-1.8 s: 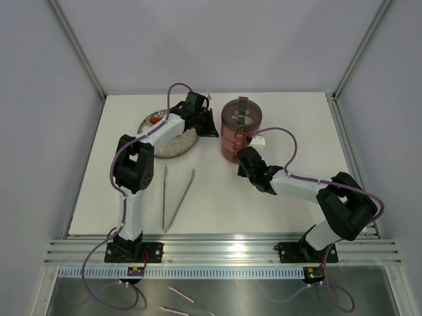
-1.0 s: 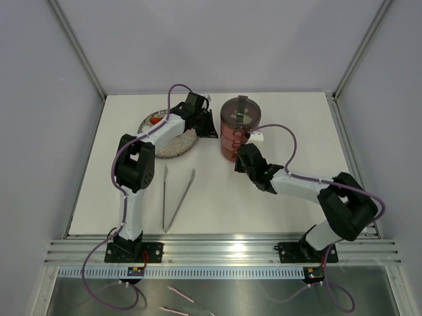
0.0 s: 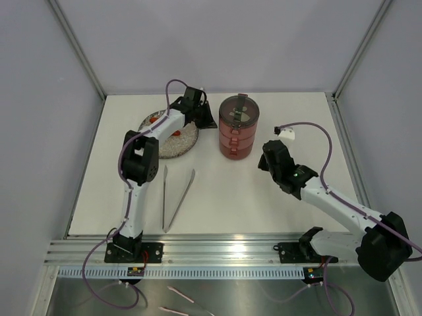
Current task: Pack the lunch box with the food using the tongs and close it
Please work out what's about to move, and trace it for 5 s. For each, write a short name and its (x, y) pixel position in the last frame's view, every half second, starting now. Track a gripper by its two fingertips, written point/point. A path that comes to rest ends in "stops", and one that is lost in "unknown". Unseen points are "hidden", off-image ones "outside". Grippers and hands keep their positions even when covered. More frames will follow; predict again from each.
red stacked lunch box: (238, 127) (251, 136) (258, 140) (258, 140) (261, 137) stops
robot's left gripper: (217, 126)/(217, 126) (229, 143)/(229, 143) (226, 149)/(226, 149) (219, 128)/(219, 128) (207, 131)/(207, 131) (211, 119)/(211, 119) (233, 104)/(233, 104) (240, 114)/(240, 114) (242, 121)/(242, 121) (232, 116)/(232, 116) (239, 133)/(239, 133)
robot's right gripper: (264, 156)/(264, 156) (285, 143)/(285, 143) (292, 149)/(292, 149) (263, 167)/(263, 167) (287, 151)/(287, 151) (291, 141)/(291, 141) stops

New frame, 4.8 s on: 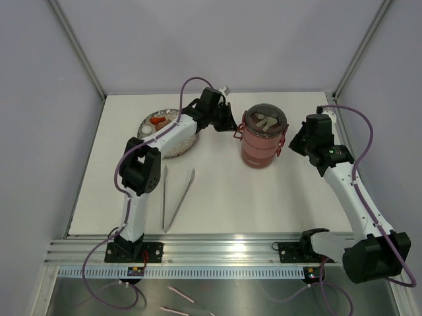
robot's left gripper: (238, 129)/(238, 129) (232, 131)/(232, 131) (232, 127)/(232, 127) (243, 130)/(243, 130) (243, 132)/(243, 132) (242, 136)/(242, 136) (228, 130)/(228, 130) (247, 122)/(247, 122) (242, 127)/(242, 127) (224, 142)/(224, 142) (229, 137)/(229, 137)
robot's right gripper: (293, 142)/(293, 142) (293, 142)/(293, 142) (293, 143)/(293, 143) (298, 143)/(298, 143) (292, 145)/(292, 145) (285, 145)/(285, 145) (288, 147)/(288, 147) (284, 145)/(284, 145) (285, 143)/(285, 143) (295, 145)/(295, 145) (290, 149)/(290, 149)

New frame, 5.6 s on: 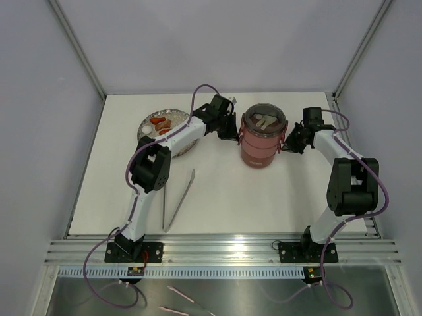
red stacked lunch box: (262, 135) (261, 134) (259, 134) (259, 134) (258, 134) (258, 134) (256, 135) (254, 139) stops
robot's left gripper: (239, 140)/(239, 140) (232, 140)/(232, 140) (234, 140)/(234, 140) (237, 145)/(237, 145) (226, 138)/(226, 138) (229, 130)/(229, 130) (235, 130)/(235, 130) (238, 133)/(238, 133) (227, 133)/(227, 133) (228, 139)/(228, 139) (231, 146)/(231, 146)
robot's right gripper: (282, 149)/(282, 149) (283, 144)/(283, 144) (281, 144)/(281, 144) (278, 145)/(278, 145) (285, 145)/(285, 145) (288, 138)/(288, 138) (281, 134)/(281, 134) (274, 132)/(274, 132) (279, 135)/(279, 135) (278, 134)/(278, 134) (275, 134)/(275, 134)

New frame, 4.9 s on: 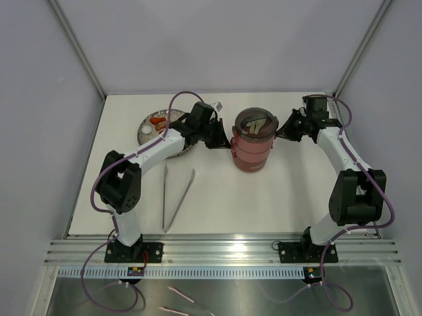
red stacked lunch box: (254, 139) (255, 138) (254, 137) (253, 136) (252, 136) (250, 135) (250, 132) (250, 129) (250, 128) (251, 130) (256, 134)
robot's left gripper: (231, 147)/(231, 147) (233, 142)/(233, 142) (233, 136)/(233, 136) (230, 133)/(230, 133) (221, 128)/(221, 128) (230, 129)/(230, 129) (231, 125)/(231, 125) (230, 124)/(230, 124) (230, 124)/(230, 124) (230, 124)/(230, 124) (235, 134)/(235, 134)

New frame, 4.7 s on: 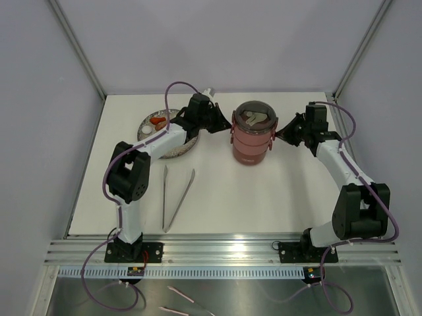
robot's left gripper: (232, 127)/(232, 127) (238, 140)/(238, 140) (239, 141)/(239, 141) (239, 140)/(239, 140) (235, 141)/(235, 141) (236, 142)/(236, 142) (234, 141)/(234, 141) (236, 142)/(236, 142) (235, 141)/(235, 141) (235, 143)/(235, 143) (239, 141)/(239, 141)
robot's right gripper: (276, 134)/(276, 134) (285, 131)/(285, 131) (292, 134)/(292, 134) (290, 136)/(290, 136) (285, 135)/(285, 135) (293, 132)/(293, 132) (282, 136)/(282, 136) (286, 135)/(286, 135) (284, 133)/(284, 133) (271, 140)/(271, 140) (286, 137)/(286, 137)

